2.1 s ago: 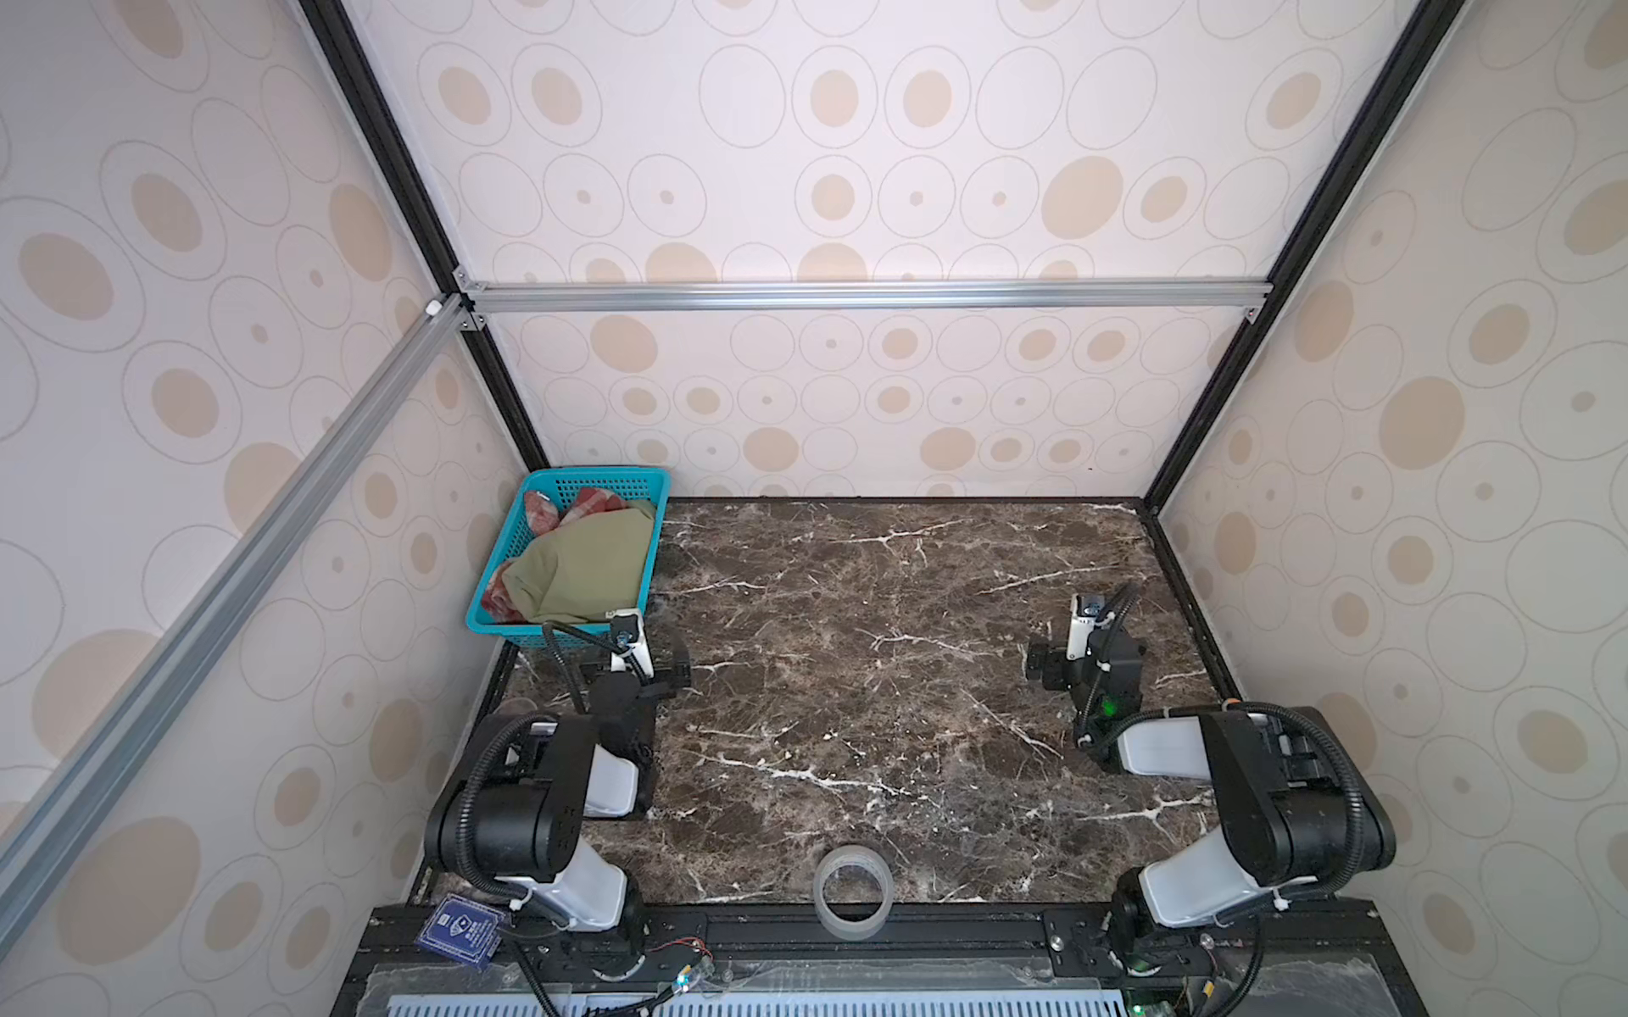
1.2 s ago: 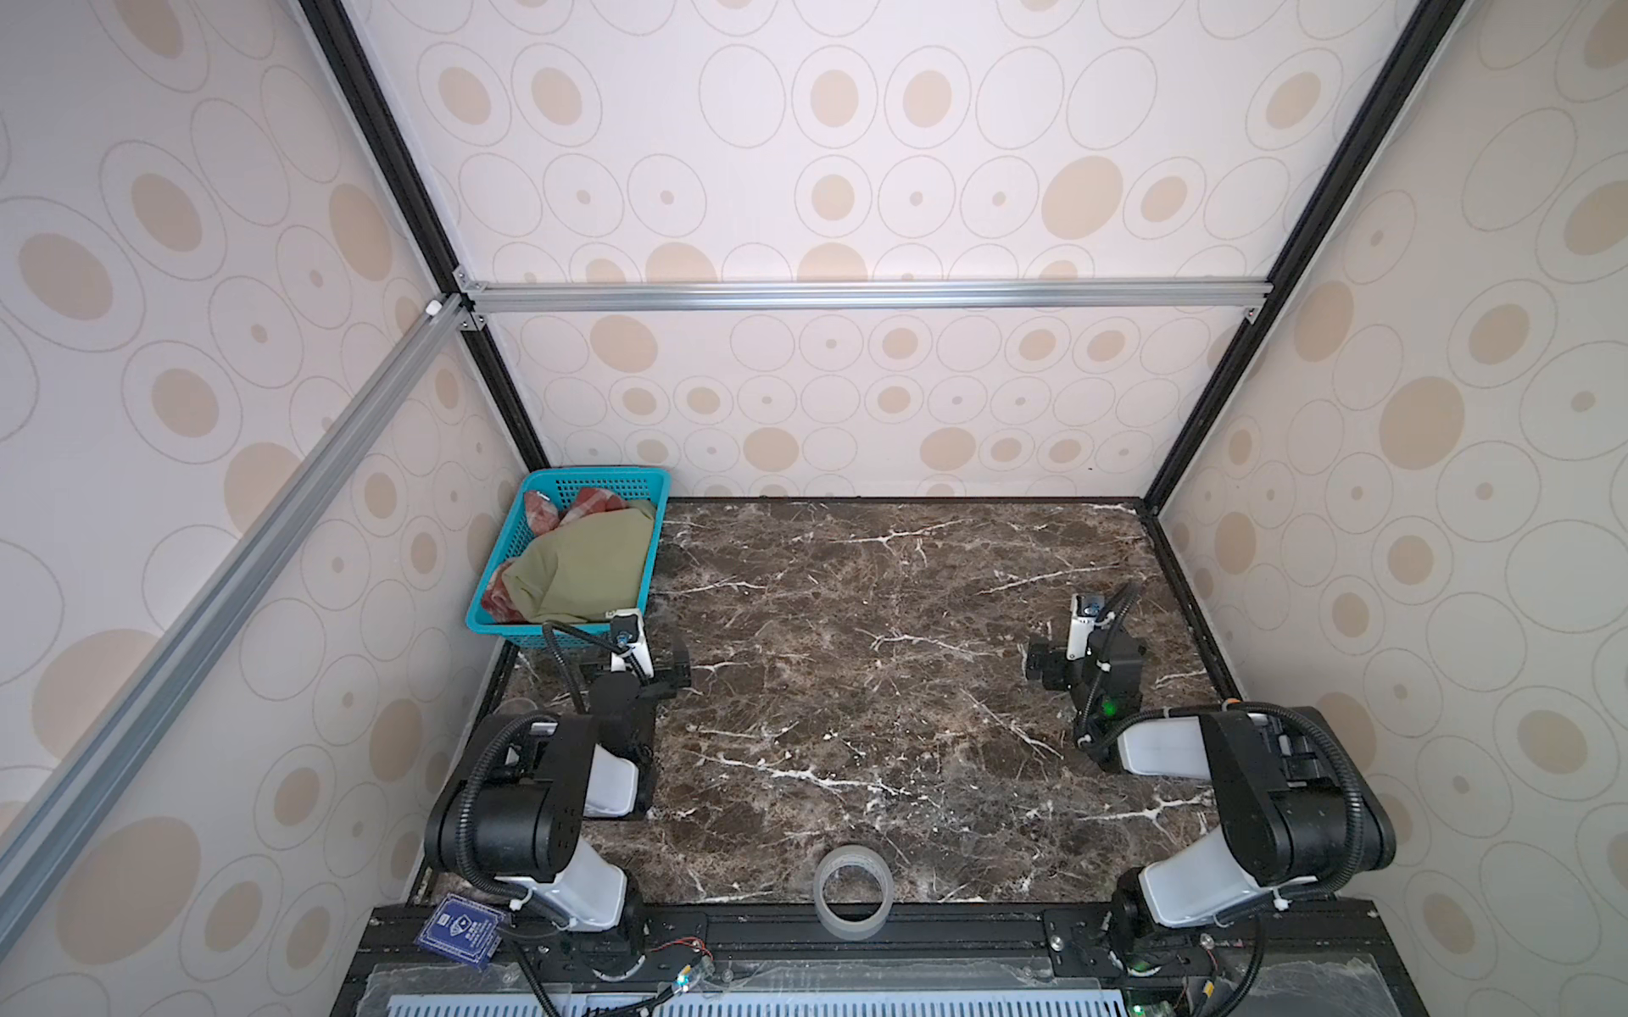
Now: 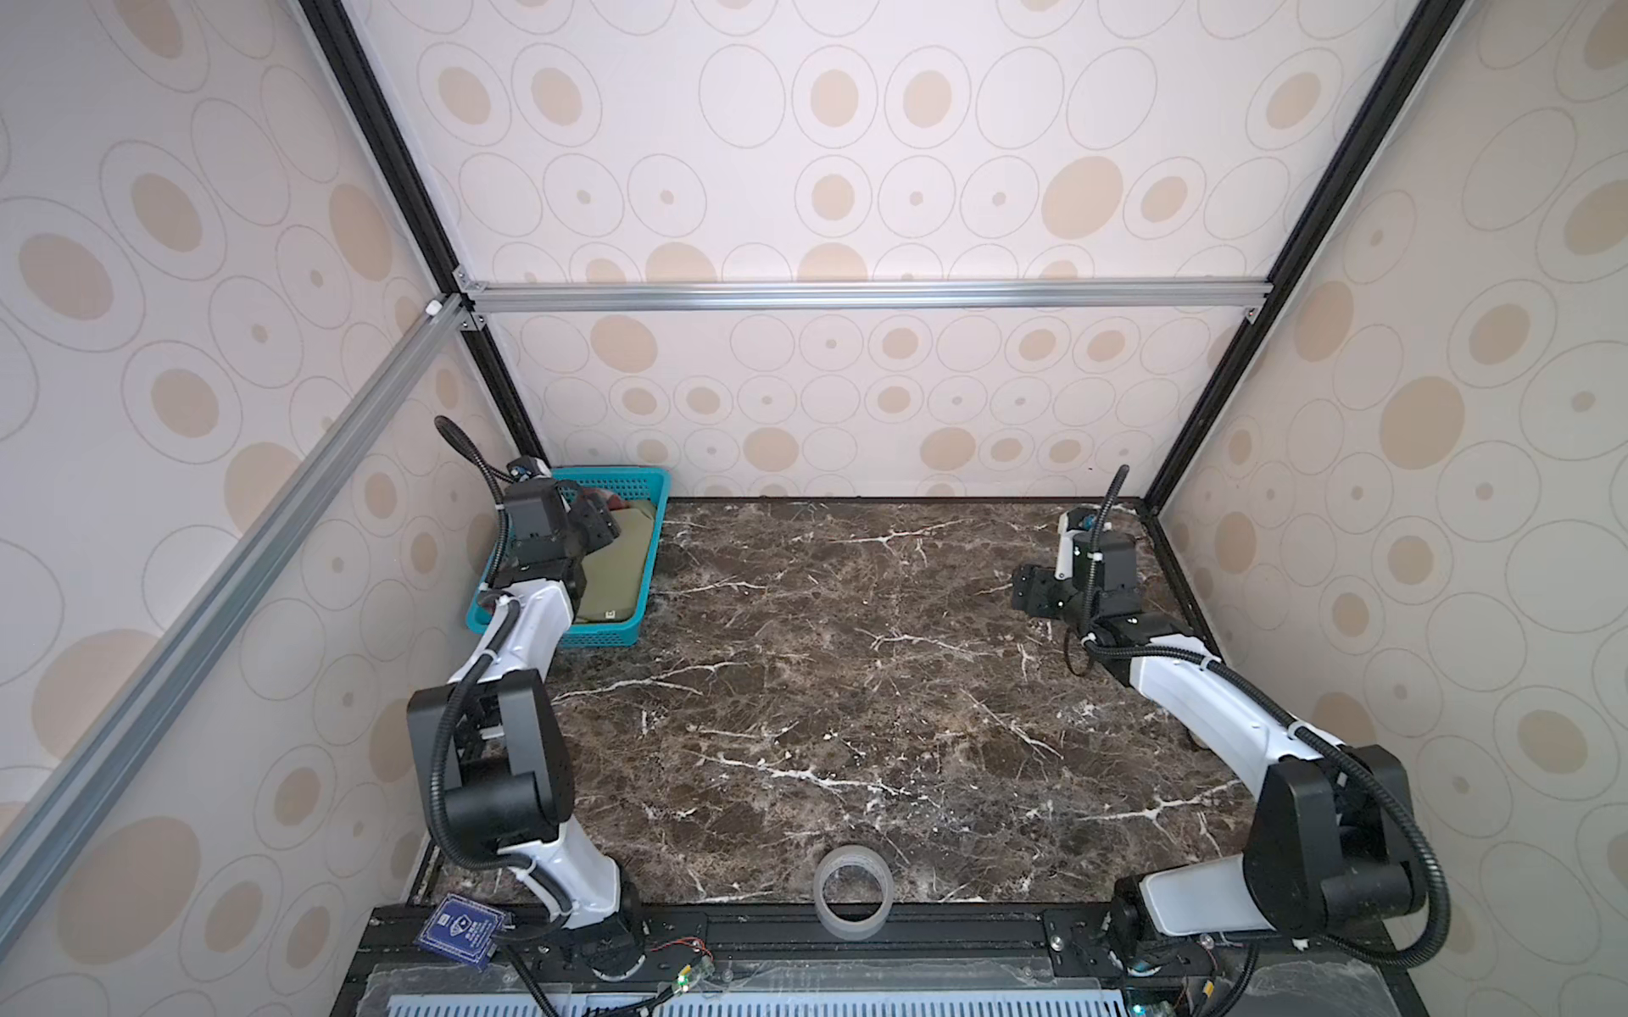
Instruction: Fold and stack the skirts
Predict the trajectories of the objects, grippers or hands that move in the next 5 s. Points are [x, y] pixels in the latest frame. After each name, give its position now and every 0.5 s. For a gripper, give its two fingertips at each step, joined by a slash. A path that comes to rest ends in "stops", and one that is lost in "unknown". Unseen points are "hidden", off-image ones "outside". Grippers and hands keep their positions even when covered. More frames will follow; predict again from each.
olive green skirt: [580, 564] [580, 564] [582, 564] [585, 560] [641, 529] [779, 472] [917, 586] [893, 643] stops
robot's left gripper: [558, 523]/[601, 502] [544, 546]/[580, 525] [570, 555]/[590, 543] [580, 530]/[581, 529] [608, 396]/[610, 395] [772, 361]/[774, 361] [894, 518]/[897, 517] [795, 590]/[823, 582] [809, 578]/[831, 572] [817, 585]/[825, 583] [802, 600]/[803, 600]
robot's right gripper: [1015, 572]/[1067, 578] [997, 577]/[1045, 583] [994, 573]/[1040, 580] [993, 571]/[1039, 579] [993, 555]/[1039, 563] [1011, 539]/[1058, 549] [1020, 554]/[1071, 564] [995, 595]/[1041, 606] [989, 641]/[1027, 656] [983, 660]/[998, 668] [989, 635]/[990, 635]

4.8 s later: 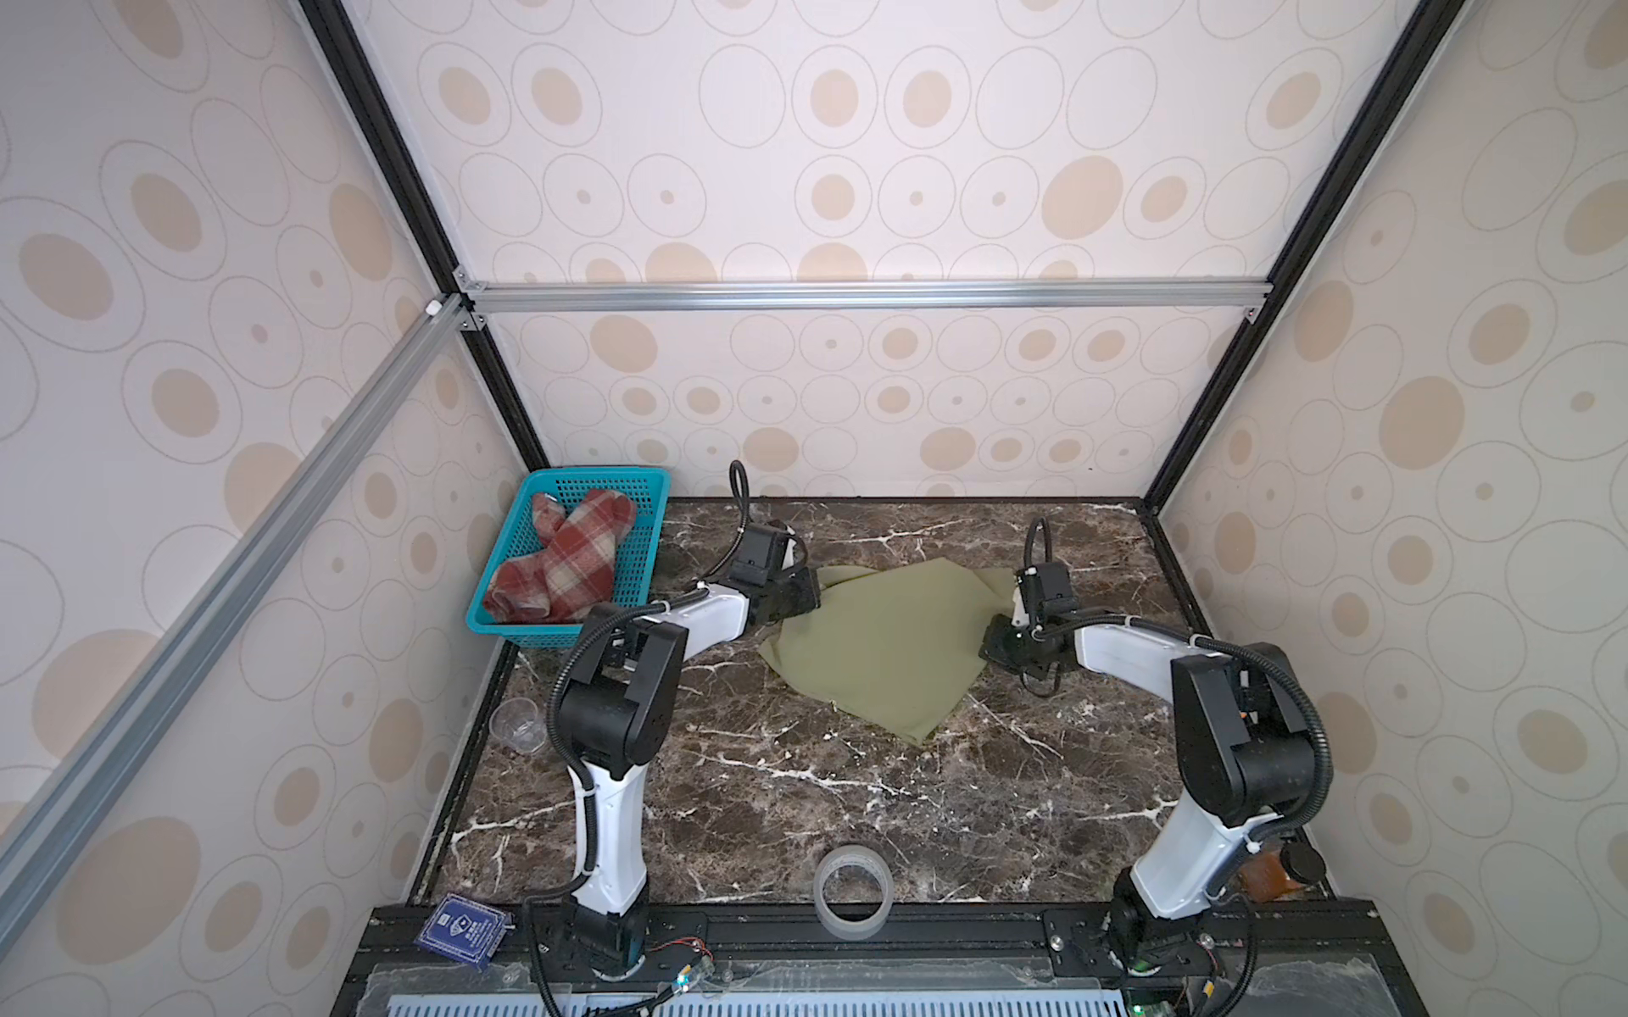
olive green skirt: [890, 641] [878, 633] [870, 643] [870, 643] [870, 643] [870, 643] [870, 643] [870, 643] [861, 590] [869, 554] [858, 564]
robot's left gripper: [815, 592]/[817, 591] [789, 597]/[790, 596] [757, 627]/[779, 619] [738, 699]/[759, 691] [738, 710]/[755, 704] [748, 700]/[751, 699] [748, 705]/[749, 704] [748, 705]/[749, 705] [746, 581]/[748, 580] [724, 466]/[726, 465] [726, 440]/[728, 439]
robot's right gripper: [987, 654]/[987, 655] [990, 593]/[992, 593] [982, 627]/[1009, 637] [947, 688]/[974, 694] [944, 717]/[971, 723] [942, 717]/[968, 724] [936, 726]/[962, 734] [934, 727]/[940, 729] [935, 626]/[936, 626] [985, 517]/[986, 517] [985, 487]/[985, 488]

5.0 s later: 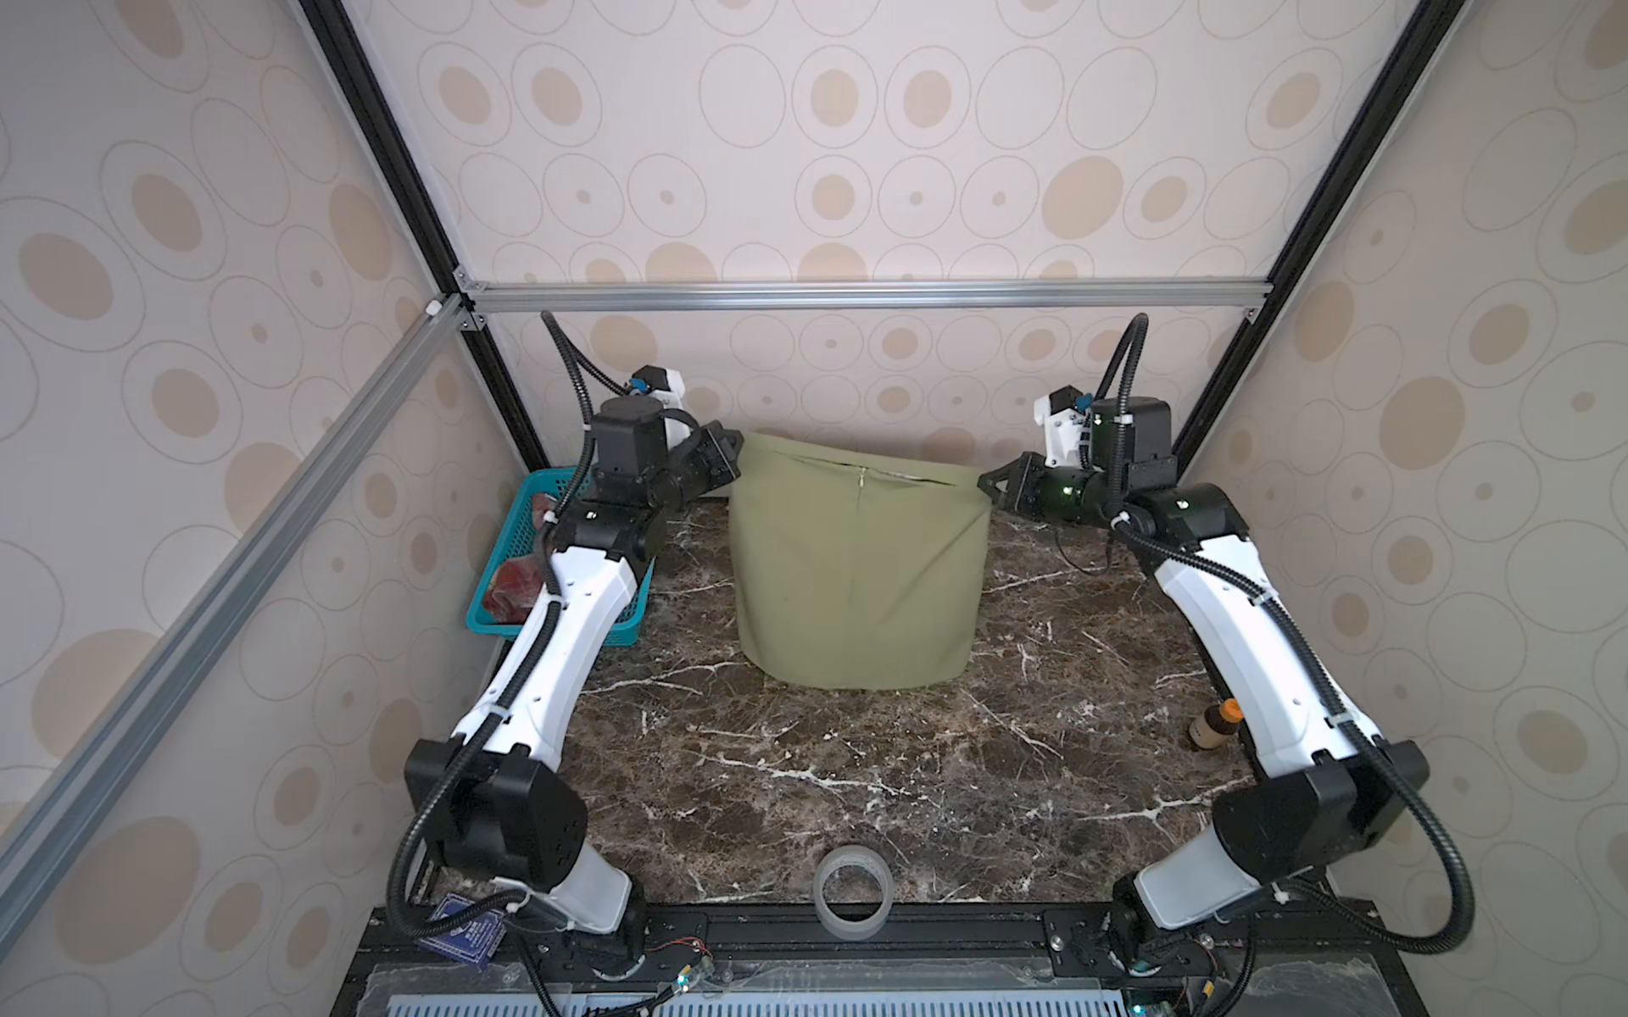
olive green skirt: [857, 564] [864, 486] [864, 549] [862, 648] [862, 648] [862, 646] [865, 646] [865, 646] [865, 646] [865, 646] [879, 643]
robot's left gripper: [729, 437]/[731, 436] [732, 392]/[733, 391] [735, 665]/[737, 664] [711, 669]/[729, 659] [750, 688]/[763, 682] [755, 719]/[768, 714] [758, 707]/[771, 702] [759, 670]/[772, 667] [739, 647]/[751, 644] stops
robot's right gripper: [984, 483]/[985, 483] [983, 429]/[984, 430] [956, 686]/[957, 686] [944, 694]/[974, 700] [952, 716]/[953, 716] [965, 724]/[966, 724] [979, 611]/[991, 615] [980, 572]/[1000, 579] [984, 568]/[996, 571] [993, 571]/[1001, 573] [1013, 579]/[1014, 580]

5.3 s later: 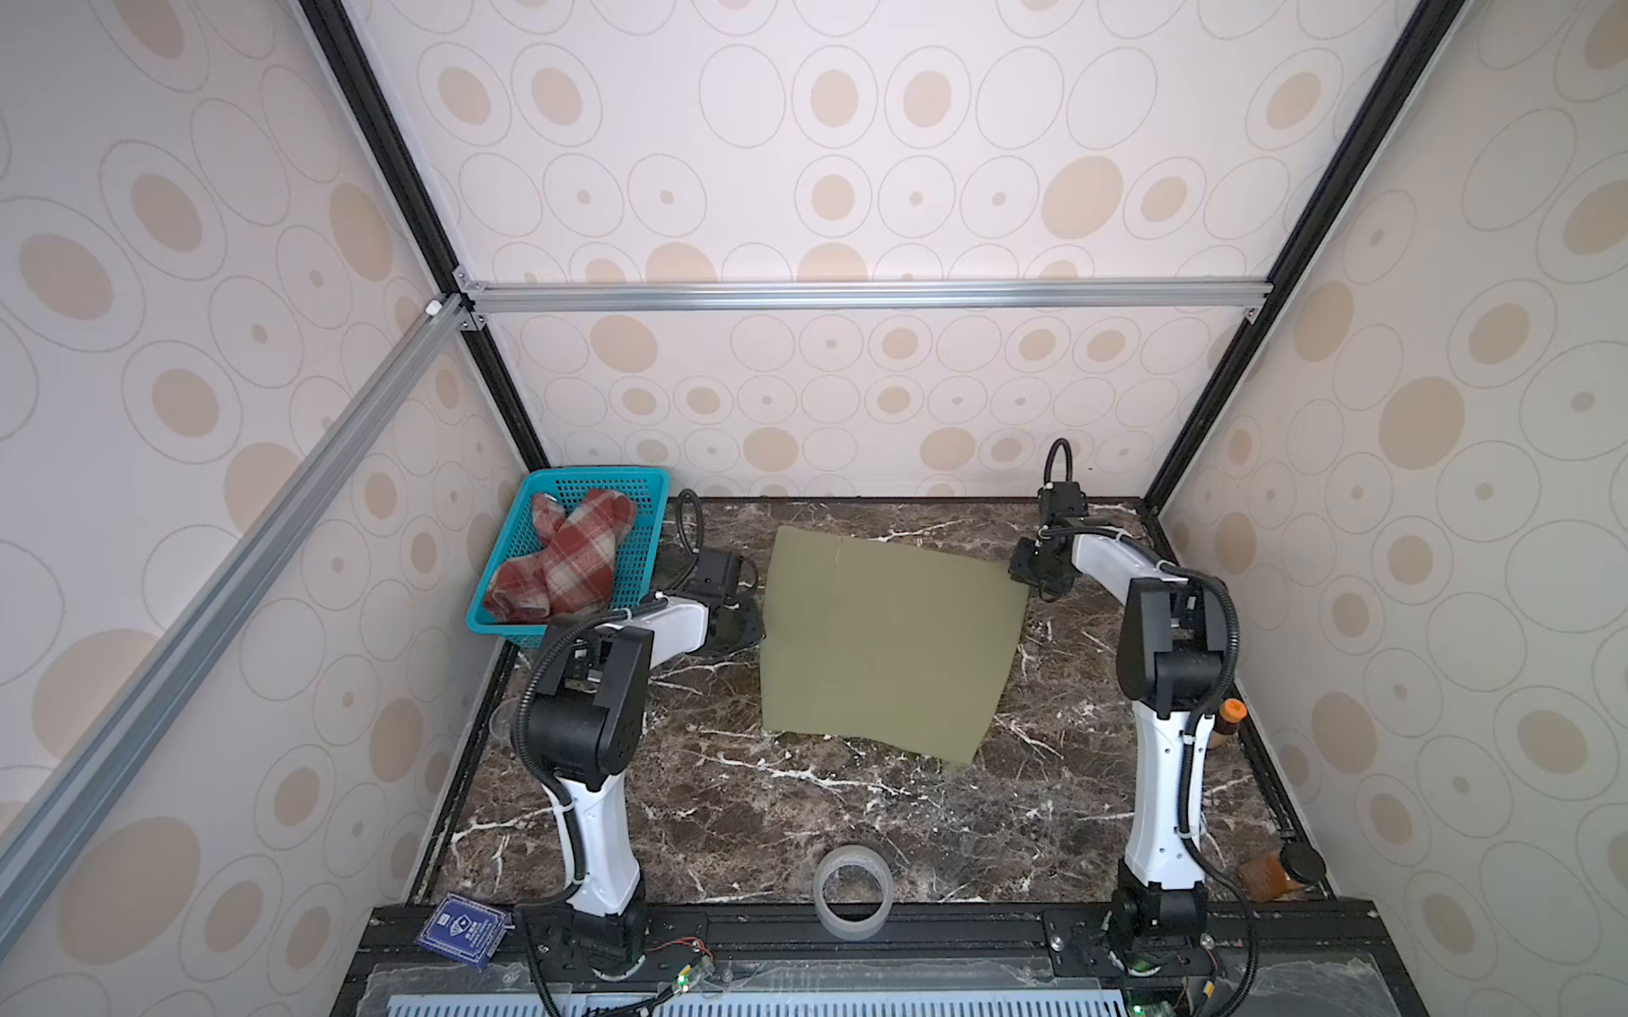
robot's left gripper: [741, 635]/[751, 632] [744, 636]/[755, 633] [769, 664]/[778, 662] [784, 671]/[793, 670] [786, 693]/[795, 692] [796, 706]/[804, 705] [821, 719]/[829, 719] [812, 691]/[820, 692] [799, 721]/[807, 722] [825, 733]/[833, 734] [887, 721]/[895, 722]
robot's right gripper: [1014, 574]/[1033, 582] [996, 592]/[1013, 597] [973, 678]/[974, 678] [962, 688]/[964, 688] [966, 704]/[967, 704] [972, 678]/[973, 679] [973, 631]/[974, 631] [997, 669]/[998, 669] [991, 685]/[992, 685] [1010, 658]/[1011, 659] [979, 653]/[979, 653]

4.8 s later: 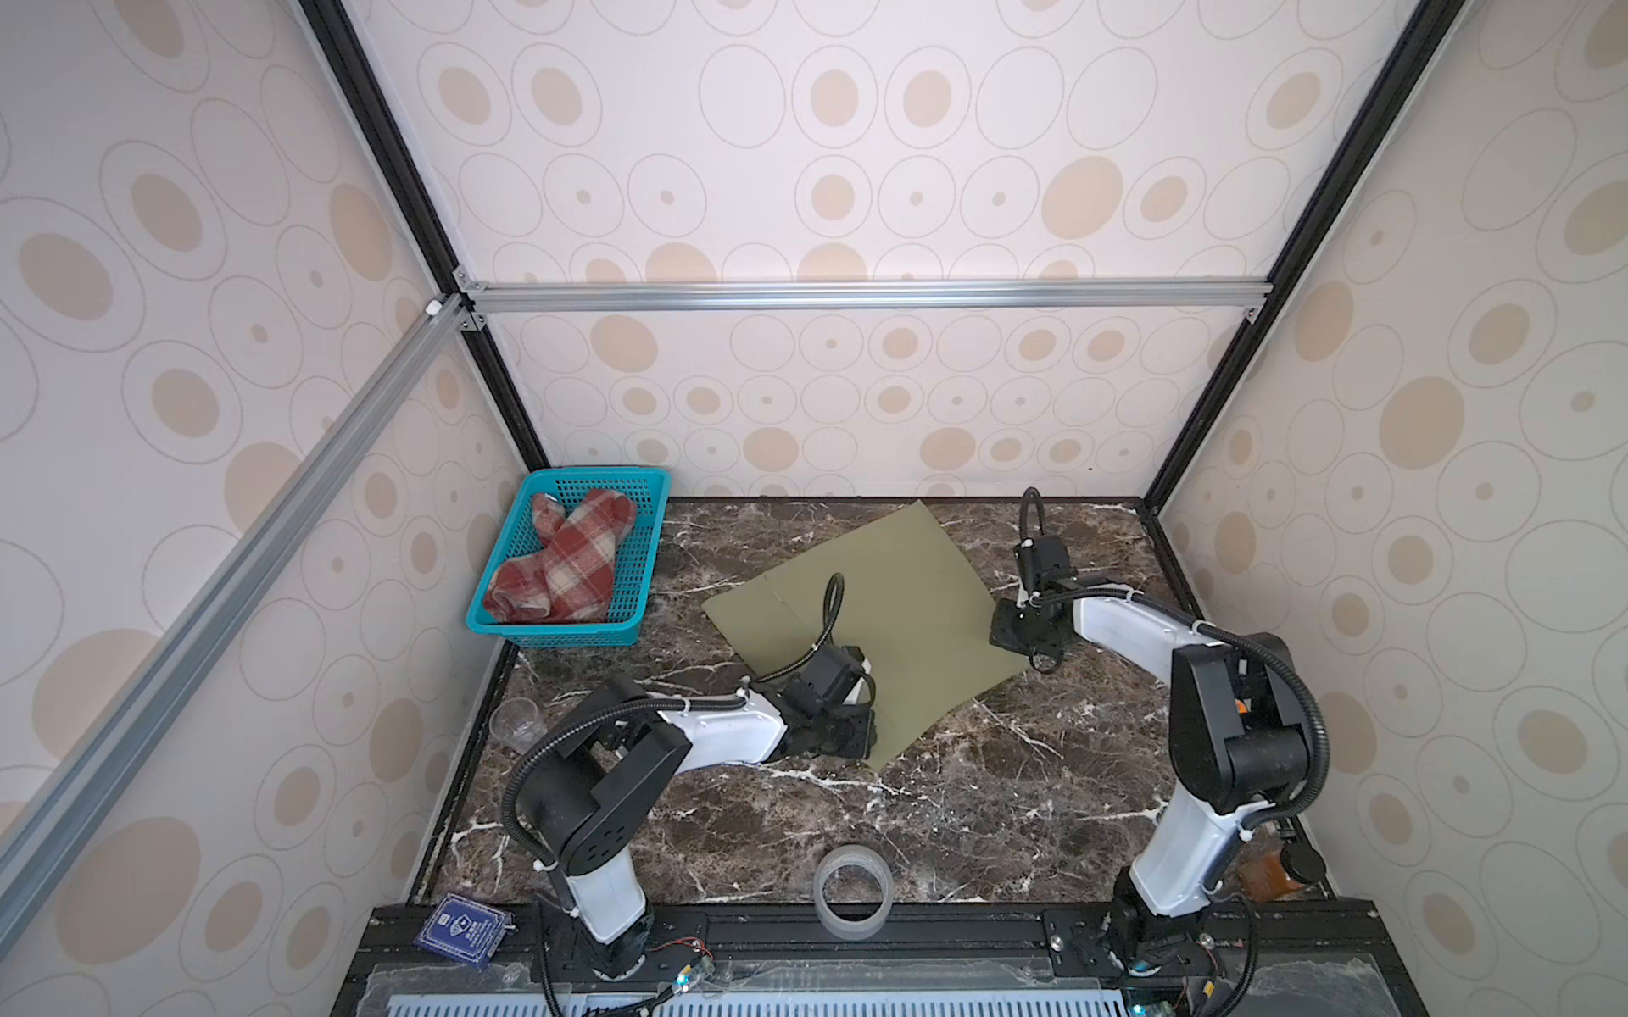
robot's left gripper: [867, 739]/[875, 740] [850, 677]/[858, 677] [773, 658]/[780, 655] [751, 636]/[763, 631] [720, 648]/[739, 639] [701, 672]/[718, 661] [707, 673]/[724, 661] [709, 669]/[722, 659] [713, 660]/[722, 652] stops
robot's right gripper: [1004, 641]/[1005, 642] [944, 684]/[945, 684] [887, 735]/[888, 735] [900, 753]/[900, 752] [927, 770]/[928, 770] [934, 776]/[935, 775] [927, 772]/[929, 771] stops

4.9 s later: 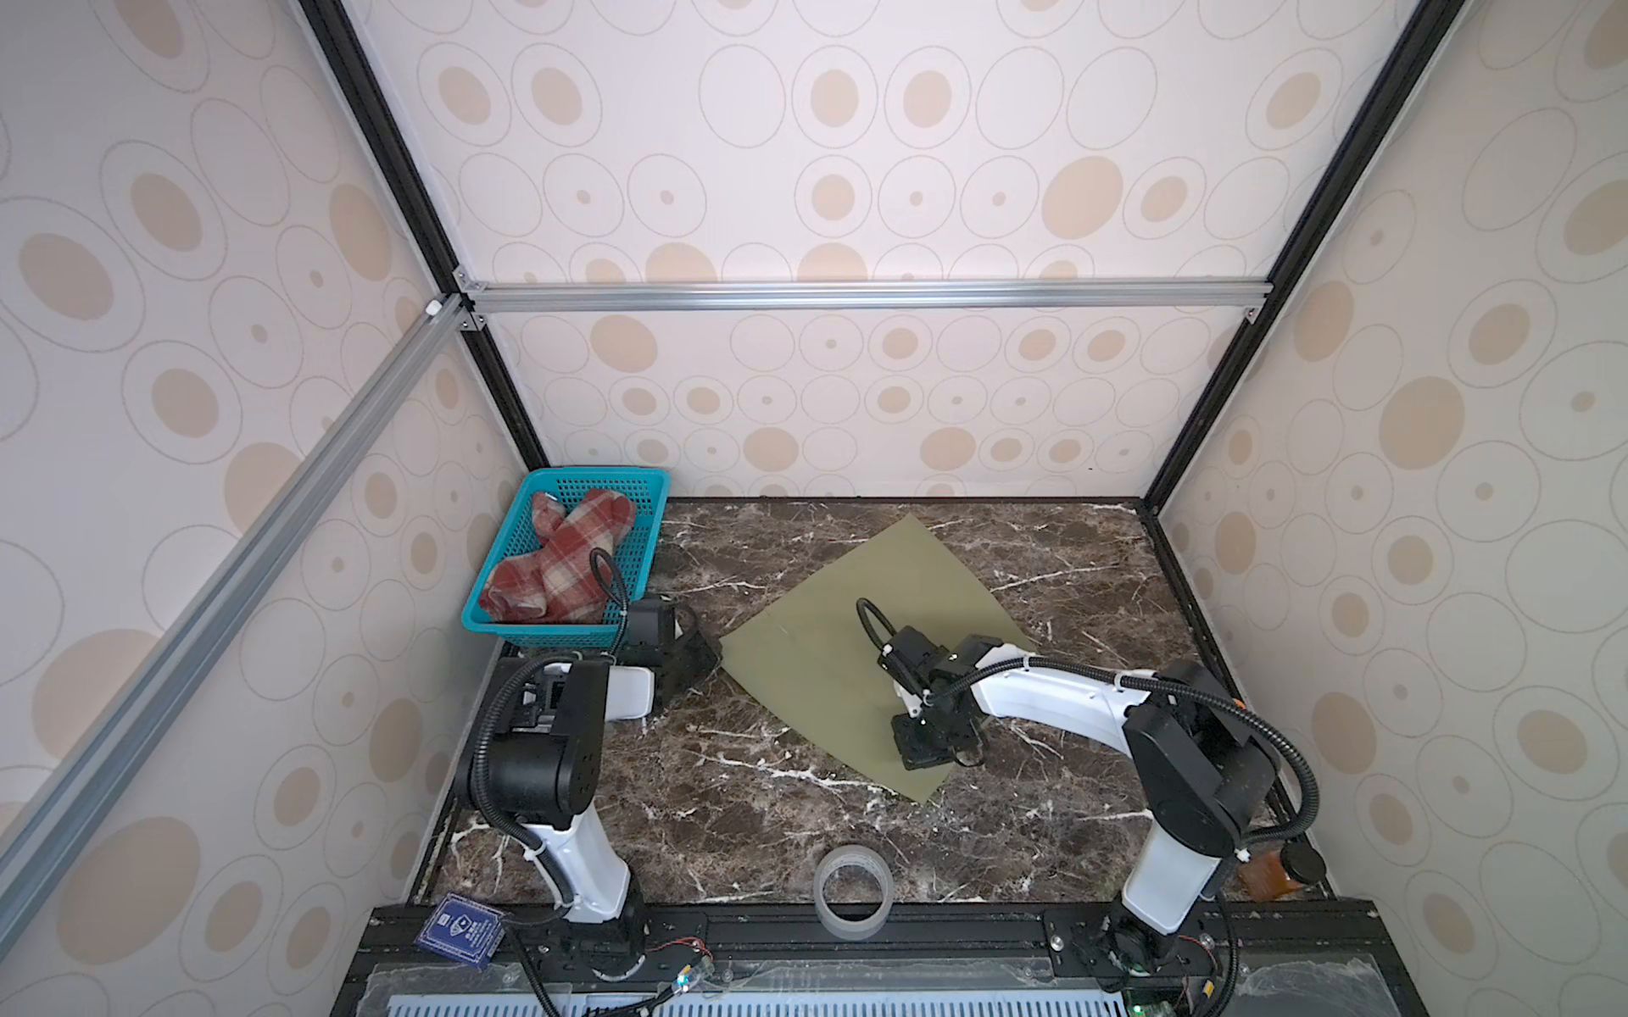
olive green skirt: [888, 656] [888, 656] [888, 656] [888, 656] [888, 656] [888, 656] [888, 656] [888, 656] [886, 656] [875, 659] [855, 666]
robot's left gripper: [709, 653]/[717, 647] [712, 653]/[713, 652] [711, 653]/[713, 651] [711, 656]/[712, 655] [709, 651]/[711, 650] [709, 651]/[711, 650] [709, 651]/[711, 650] [709, 651]/[711, 650] [709, 651]/[710, 650] [705, 629]/[706, 628] [693, 597]/[695, 596]
robot's right gripper: [918, 763]/[919, 762] [915, 760]/[926, 757] [908, 778]/[925, 766] [917, 808]/[929, 794] [923, 805]/[935, 791] [915, 798]/[927, 782] [908, 800]/[919, 785] [912, 807]/[923, 793] [913, 798]/[914, 797] [903, 785]/[904, 784] [888, 785]/[889, 783]

